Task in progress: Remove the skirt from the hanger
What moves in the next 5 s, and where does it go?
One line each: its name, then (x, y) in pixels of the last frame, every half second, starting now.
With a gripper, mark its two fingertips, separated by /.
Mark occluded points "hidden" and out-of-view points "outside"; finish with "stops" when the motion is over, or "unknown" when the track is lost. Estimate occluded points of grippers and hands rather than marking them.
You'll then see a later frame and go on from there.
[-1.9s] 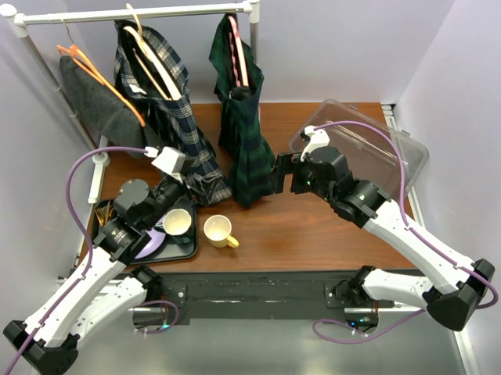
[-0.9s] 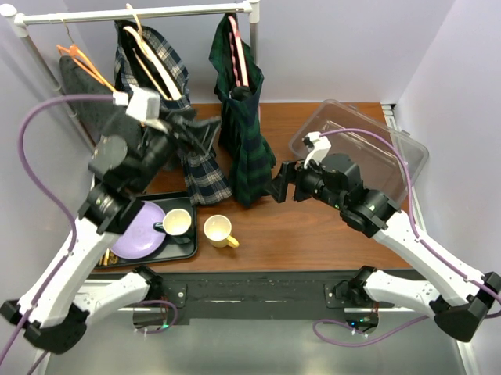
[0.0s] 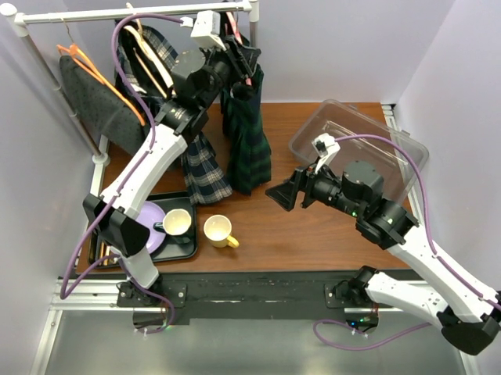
green plaid skirt: (243, 115) (242, 116) (243, 118) (242, 110) (240, 98) (241, 99) (236, 100) (228, 99) (225, 99) (222, 100) (218, 105)
pink hanger: (240, 50) (238, 49) (239, 54) (239, 50) (237, 49) (237, 49) (232, 49) (228, 47) (225, 46) (221, 46) (215, 49)
navy and white plaid skirt: (171, 116) (171, 116) (172, 116) (170, 116) (169, 115) (168, 115) (168, 114) (166, 115) (164, 116) stops
wooden hanger: (155, 66) (153, 65) (152, 66) (150, 64) (150, 63) (151, 63) (150, 63) (148, 63) (147, 63) stops
robot's left gripper: (245, 49)/(258, 49) (240, 48)/(256, 48) (220, 44)/(235, 43) (238, 55)/(249, 56) (243, 57)/(246, 57) (242, 55)/(243, 55) (236, 51)/(238, 50) (233, 47)/(234, 46) (232, 43)/(233, 43) (227, 41)/(229, 40) (219, 47)/(220, 46)
robot's right gripper: (266, 190)/(283, 180) (267, 190)/(284, 180) (267, 191)/(284, 180) (267, 191)/(284, 180) (267, 191)/(284, 180) (268, 191)/(285, 180) (268, 191)/(285, 180) (268, 191)/(285, 180) (268, 191)/(285, 180) (268, 190)/(285, 180) (259, 168)/(279, 161)

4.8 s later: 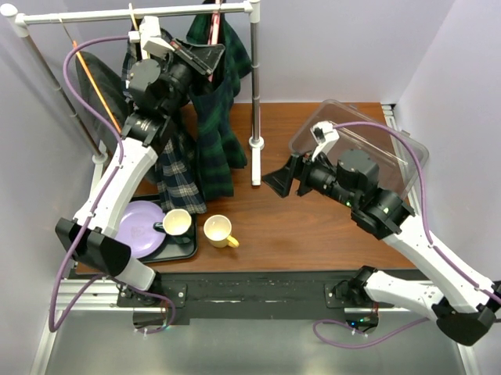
green plaid skirt: (218, 104) (218, 108) (217, 111) (218, 113) (231, 117) (242, 122) (253, 131) (261, 135) (269, 136) (290, 155) (317, 166)
pink hanger: (214, 48) (215, 51) (213, 53) (208, 54) (209, 60) (212, 67) (218, 79) (222, 91) (218, 101) (200, 115) (186, 127)
navy and white plaid skirt: (161, 118) (161, 118) (161, 118) (162, 118) (165, 118) (167, 117) (169, 116) stops
wooden hanger: (145, 63) (143, 64) (141, 65) (141, 65) (142, 65) (144, 64) (147, 64) (150, 65) (152, 65) stops
robot's left gripper: (220, 46)/(221, 45) (218, 53)/(219, 52) (219, 50)/(220, 49) (214, 51)/(215, 50) (213, 56)/(213, 55) (218, 71)/(219, 70) (216, 84)/(217, 83) (214, 102)/(216, 101) (210, 114)/(212, 113) (197, 123)/(198, 124) (198, 141)/(199, 142)
robot's right gripper: (263, 176)/(282, 169) (237, 148)/(262, 142) (204, 153)/(230, 142) (216, 141)/(222, 139) (245, 146)/(245, 146) (263, 152)/(264, 152) (276, 161)/(276, 161) (292, 172)/(292, 172) (303, 173)/(303, 173) (343, 163)/(343, 163) (340, 120)/(341, 120)

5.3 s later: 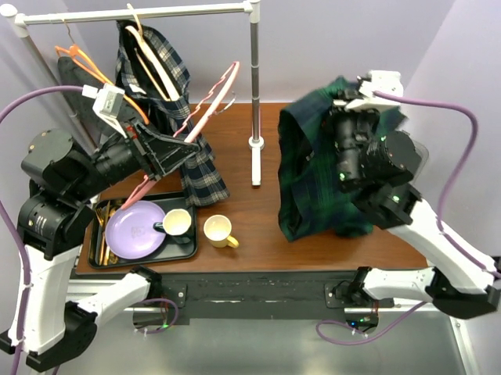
green plaid skirt: (332, 158) (322, 82) (387, 73) (339, 122) (337, 141) (342, 152) (346, 154) (346, 155) (346, 155) (349, 155) (353, 156)
pink hanger: (188, 129) (183, 117) (174, 114) (174, 113) (177, 113) (177, 112) (176, 112) (175, 113) (177, 113) stops
robot's left gripper: (196, 143)/(197, 144) (186, 140)/(187, 142) (180, 136)/(181, 138) (180, 134)/(181, 135) (185, 132)/(186, 133) (183, 131)/(185, 132) (183, 131)/(185, 132) (182, 134)/(183, 135) (185, 132)/(187, 133) stops
robot's right gripper: (336, 83)/(336, 83) outside (398, 8)/(398, 8) (358, 60)/(358, 60) (384, 103)/(385, 103) (385, 138)/(387, 139) (380, 143)/(400, 153) (323, 142)/(346, 146) (314, 154)/(326, 155) (326, 148)/(327, 148) (361, 145)/(362, 145)

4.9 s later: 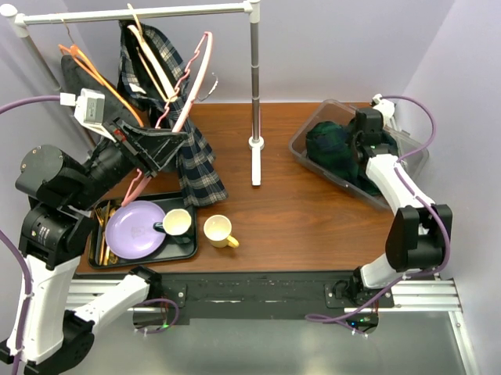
pink hanger: (178, 112) (184, 105) (188, 92) (195, 98) (190, 105) (196, 100) (209, 93) (212, 75) (220, 72) (231, 74) (226, 64)
robot's left gripper: (186, 130)/(187, 131) (194, 119)/(195, 120) (195, 105)/(197, 105) (202, 102)/(203, 102) (197, 105)/(197, 104) (202, 92)/(202, 91) (217, 83)/(218, 81) (217, 60)/(218, 59) (227, 51)/(228, 50) (221, 65)/(230, 55) (183, 94)/(203, 90)
robot's right gripper: (358, 138)/(358, 138) (355, 163)/(356, 164) (352, 145)/(372, 156) (337, 134)/(345, 137) (320, 157)/(324, 158) (322, 157)/(338, 162) (326, 129)/(352, 138) (324, 123)/(350, 133) (320, 125)/(346, 134) (317, 125)/(343, 134) (314, 125)/(340, 132)

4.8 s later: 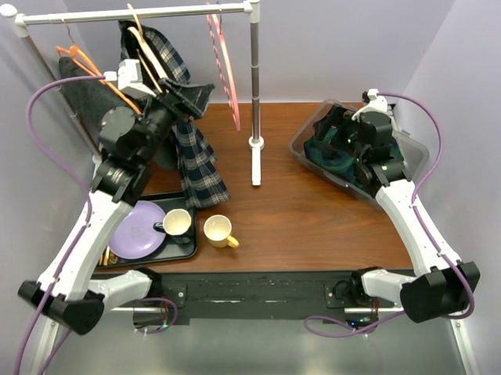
navy and white plaid skirt: (171, 116) (171, 116) (172, 115) (171, 117) (169, 119) (166, 122) (162, 120) (166, 122) (169, 125) (166, 127) (176, 128)
wooden hanger: (155, 66) (154, 65) (153, 65) (151, 64) (152, 62) (154, 60) (149, 54) (149, 56) (148, 59) (147, 62) (145, 74)
robot's left gripper: (194, 90)/(212, 85) (152, 79)/(171, 73) (152, 90)/(173, 83) (154, 78)/(167, 75) (157, 76)/(161, 75) (158, 72)/(162, 70) (151, 58)/(155, 57) (150, 60)/(154, 58) (152, 62)/(156, 60) (147, 67)/(151, 65) (148, 71)/(152, 69)
robot's right gripper: (315, 124)/(341, 132) (312, 125)/(337, 132) (309, 126)/(335, 132) (309, 127)/(335, 132) (308, 127)/(334, 132) (297, 132)/(323, 133) (288, 136)/(314, 133) (252, 140)/(274, 129) (186, 159)/(209, 144) (150, 165)/(175, 149) (167, 157)/(167, 157)

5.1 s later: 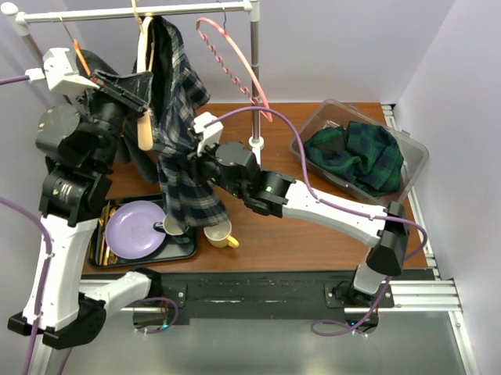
pink hanger: (235, 63) (229, 62) (232, 67) (233, 64) (233, 63) (229, 63) (232, 63) (229, 65) (229, 66) (221, 69) (221, 68)
navy and white plaid skirt: (181, 128) (210, 174) (231, 168) (250, 176) (266, 179) (272, 179) (278, 177) (285, 175) (289, 176) (296, 163) (325, 115)
wooden hanger: (144, 78) (116, 83) (111, 80) (115, 88) (100, 90) (131, 101) (143, 97) (135, 77) (135, 69) (151, 76) (154, 75)
orange hanger: (92, 81) (91, 76) (89, 84) (87, 84) (86, 83) (84, 80) (84, 78) (84, 79) (84, 71) (83, 70) (84, 63)
robot's left gripper: (144, 72)/(147, 70) (116, 83)/(119, 82) (116, 86)/(119, 85) (126, 91)/(129, 90) (112, 92)/(114, 92) (131, 105)/(133, 105) (154, 100)/(156, 98) (145, 74)/(147, 72) (142, 65)/(143, 63) (139, 85)/(152, 74) (128, 108)/(154, 97)
robot's right gripper: (180, 158)/(180, 158) (215, 146)/(216, 145) (239, 137)/(239, 137) (266, 143)/(267, 143) (282, 148)/(283, 148) (286, 149)/(287, 148) (300, 146)/(301, 145) (311, 145)/(312, 145) (311, 145)/(312, 145) (318, 122)/(319, 122) (342, 51)/(343, 51)

